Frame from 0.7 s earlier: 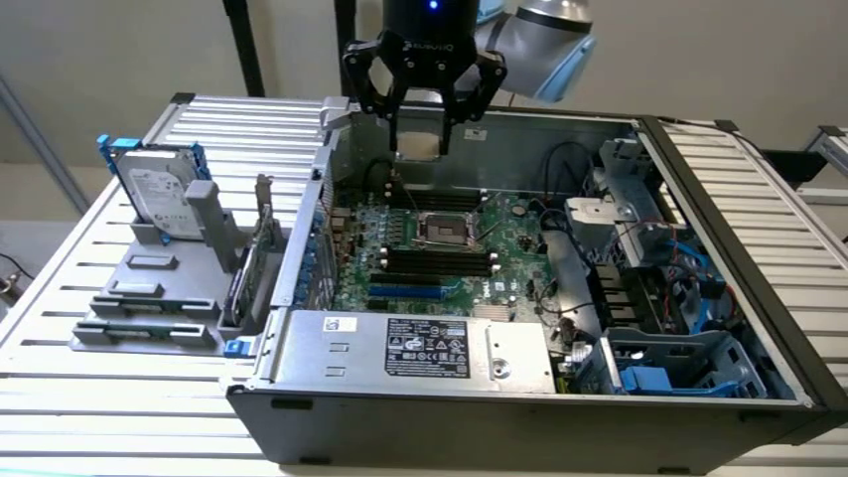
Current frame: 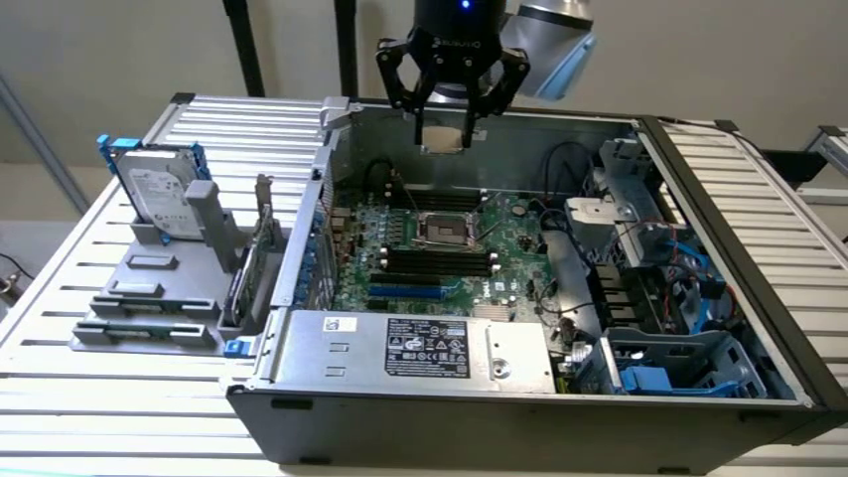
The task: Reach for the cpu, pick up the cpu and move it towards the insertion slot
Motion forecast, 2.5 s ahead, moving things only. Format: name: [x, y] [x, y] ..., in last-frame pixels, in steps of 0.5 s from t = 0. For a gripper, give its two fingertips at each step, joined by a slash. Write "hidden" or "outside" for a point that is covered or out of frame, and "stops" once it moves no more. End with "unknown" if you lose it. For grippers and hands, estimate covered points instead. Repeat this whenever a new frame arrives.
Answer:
square silver CPU: [441, 139] [451, 134] [458, 130] stops
gripper: [461, 144]/[419, 142] [472, 139]/[431, 137] [477, 134]/[437, 131] stops

